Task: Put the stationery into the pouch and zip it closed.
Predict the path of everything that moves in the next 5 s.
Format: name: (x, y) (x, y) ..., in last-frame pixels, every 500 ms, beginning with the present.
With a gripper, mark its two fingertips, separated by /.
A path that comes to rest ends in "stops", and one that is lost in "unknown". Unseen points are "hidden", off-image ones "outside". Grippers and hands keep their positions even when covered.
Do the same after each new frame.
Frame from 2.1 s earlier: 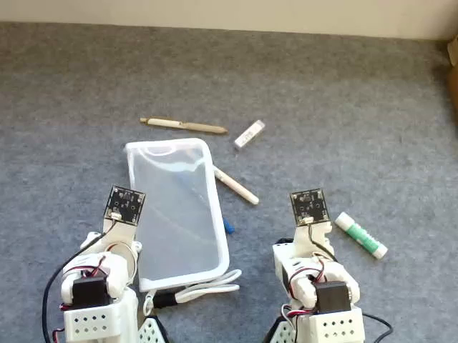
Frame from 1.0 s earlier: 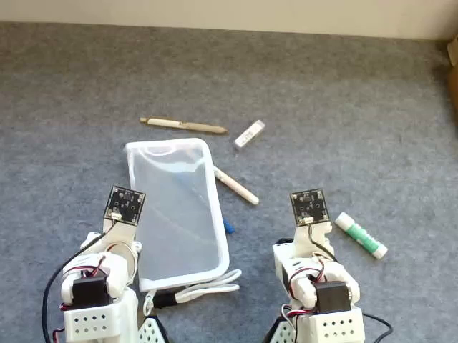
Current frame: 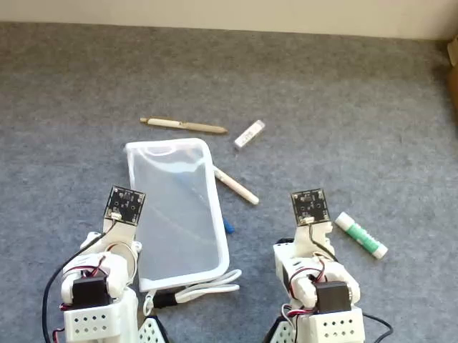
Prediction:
right gripper: (298, 238)/(305, 237) (314, 219)/(321, 218) (310, 202)/(318, 201) (291, 218)/(298, 215) (252, 252)/(259, 243) (229, 278)/(239, 260) (218, 283)/(230, 259) (207, 246)/(224, 228) (217, 272)/(232, 251) (221, 286)/(231, 266) (228, 273)/(232, 267)

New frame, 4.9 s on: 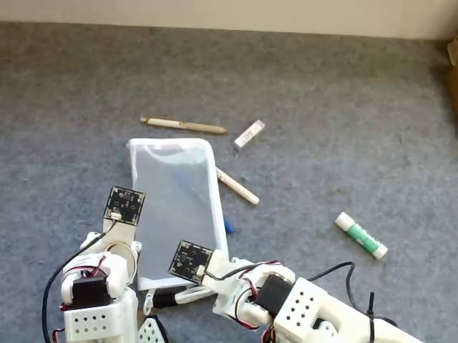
translucent white zipper pouch: (177, 212) (166, 204) (155, 195) stops
right gripper: (225, 279)/(228, 273) (240, 247)/(245, 242) (276, 232)/(280, 228) (284, 241)/(291, 233) (279, 249)/(295, 236) (272, 256)/(294, 238) (255, 258)/(274, 239) (238, 261)/(255, 240) (225, 262)/(240, 241) (228, 262)/(242, 243) (230, 261)/(242, 245)

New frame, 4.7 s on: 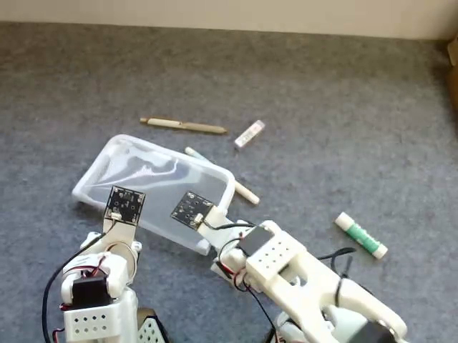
translucent white zipper pouch: (157, 192) (157, 192) (157, 192) (156, 191) (155, 189) (155, 186) (154, 183) (153, 181) (153, 177) (150, 166) (148, 165)
left gripper: (119, 237)/(125, 239) (119, 237)/(125, 239) (119, 237)/(125, 239) (119, 237)/(125, 239) (119, 237)/(125, 239) (119, 237)/(125, 239) (119, 237)/(125, 239) (119, 237)/(124, 238) (115, 224)/(121, 226) (102, 185)/(113, 186) (105, 186)/(139, 191)
right gripper: (229, 262)/(243, 244) (231, 260)/(242, 246) (233, 257)/(240, 249) (229, 250)/(234, 245) (220, 242)/(225, 237) (216, 232)/(222, 227) (213, 230)/(220, 225) (212, 228)/(218, 223) (208, 223)/(215, 218) (194, 208)/(206, 199) (186, 206)/(199, 196)

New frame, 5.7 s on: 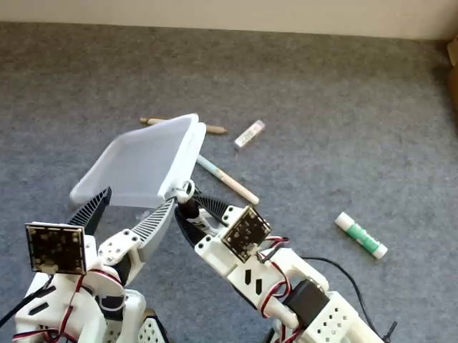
translucent white zipper pouch: (144, 164) (143, 165) (140, 165) (137, 163) (134, 161) (132, 158) (203, 156) (199, 157) (201, 154) (203, 151) (203, 148)
left gripper: (110, 188)/(175, 198) (115, 190)/(177, 201) (116, 191)/(176, 203) (109, 191)/(170, 202) (103, 191)/(164, 201) (99, 191)/(159, 200) (88, 192)/(97, 194) (89, 192)/(97, 194) (103, 195)/(132, 200) (117, 198)/(166, 207) (120, 193)/(168, 200)
right gripper: (176, 204)/(190, 193) (177, 204)/(191, 193) (179, 206)/(192, 195) (180, 210)/(192, 200) (180, 214)/(192, 204) (181, 216)/(192, 207) (181, 216)/(192, 207) (185, 212)/(196, 202) stops

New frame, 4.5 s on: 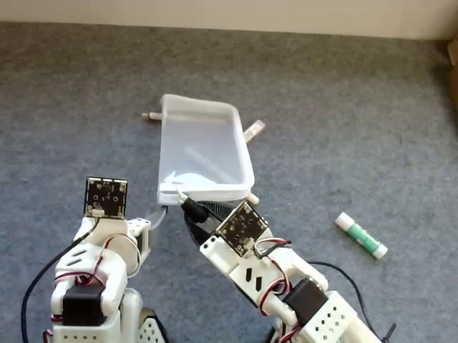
translucent white zipper pouch: (203, 151) (203, 148) (202, 146) (193, 145) (171, 145) (164, 145) (161, 144) (170, 146) (178, 160) (177, 161) (167, 167)
left gripper: (117, 198)/(166, 207) (120, 193)/(168, 200) (122, 189)/(169, 192) (121, 185)/(158, 187) (114, 183)/(126, 184) (112, 183)/(120, 184) (112, 183)/(120, 184) (102, 189)/(143, 186) (112, 194)/(151, 199) (119, 197)/(130, 197) (115, 201)/(124, 202)
right gripper: (185, 212)/(196, 202) (186, 213)/(197, 203) (187, 213)/(198, 203) (190, 212)/(201, 202) (196, 207)/(206, 198) (209, 199)/(220, 190) (223, 190)/(236, 181) (215, 213)/(228, 203) (218, 226)/(231, 215) (218, 226)/(231, 215) (230, 217)/(256, 199)

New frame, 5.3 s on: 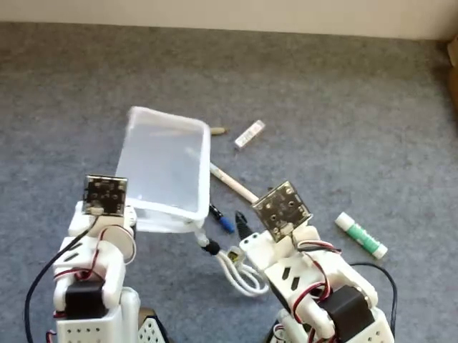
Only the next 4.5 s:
translucent white zipper pouch: (162, 171) (145, 163) (141, 168) (133, 166) (124, 164) (117, 164) stops
left gripper: (113, 204)/(119, 204) (91, 193)/(97, 194) (84, 182)/(91, 183) (79, 172)/(85, 173) (75, 170)/(80, 170) (72, 174)/(77, 172) (72, 174)/(77, 173) (72, 176)/(78, 174) stops
right gripper: (237, 212)/(270, 189) (244, 186)/(280, 167) (247, 185)/(282, 166) (254, 186)/(288, 172) (257, 178)/(287, 169) (255, 161)/(281, 157) (243, 137)/(270, 134) (242, 134)/(267, 135) (242, 132)/(263, 137) (243, 130)/(260, 137)

